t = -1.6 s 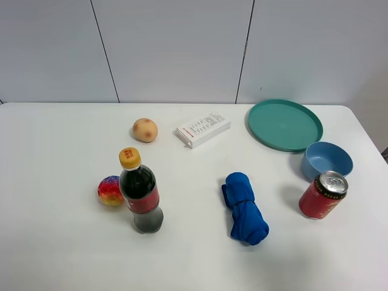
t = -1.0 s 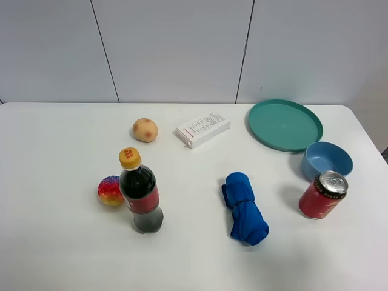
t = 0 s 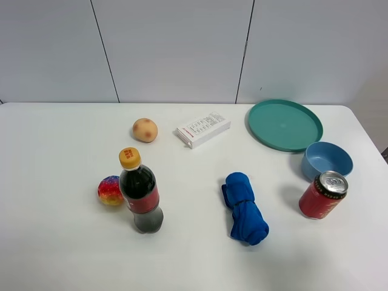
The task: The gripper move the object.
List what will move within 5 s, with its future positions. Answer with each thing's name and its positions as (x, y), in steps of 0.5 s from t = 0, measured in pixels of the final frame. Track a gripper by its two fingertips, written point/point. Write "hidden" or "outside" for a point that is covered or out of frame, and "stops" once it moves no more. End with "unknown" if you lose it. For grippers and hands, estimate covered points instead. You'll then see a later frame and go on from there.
black robot gripper: outside outside outside outside outside (193, 179)/(195, 176) (186, 204)/(189, 200) (169, 229)/(172, 226) (155, 233)/(158, 229) (144, 227)/(148, 223) (134, 222)/(138, 217)

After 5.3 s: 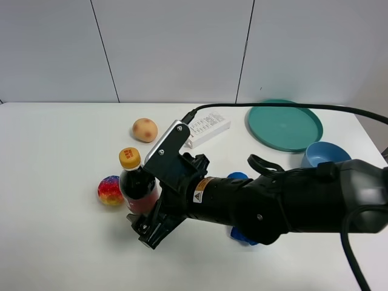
cola bottle with yellow cap: (141, 193) (141, 193) (141, 193) (141, 194) (142, 194) (142, 194) (146, 156) (150, 116) (153, 90) (156, 82) (163, 86)
black robot gripper: (127, 216)/(137, 207) (117, 219)/(145, 194) (112, 212)/(148, 184) (114, 207)/(148, 183) (117, 202)/(149, 182) (119, 198)/(149, 181) (123, 159)/(152, 146) (127, 118)/(155, 109) (132, 90)/(157, 85) (139, 79)/(160, 77) (147, 82)/(166, 81)

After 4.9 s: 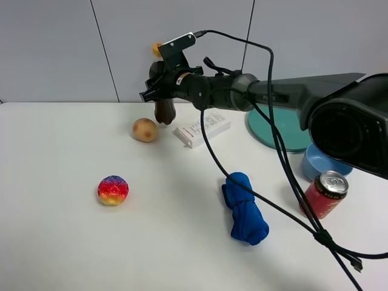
cola bottle with yellow cap: (162, 86) (166, 87) (170, 87) stops
black robot gripper: (146, 82)/(165, 81) (151, 82)/(169, 81) (155, 82)/(173, 81) (157, 82)/(175, 81) (154, 78)/(179, 77) (152, 76)/(181, 74) (151, 51)/(182, 50) (161, 25)/(184, 25) (195, 37)/(200, 36) (292, 38)/(295, 40) outside

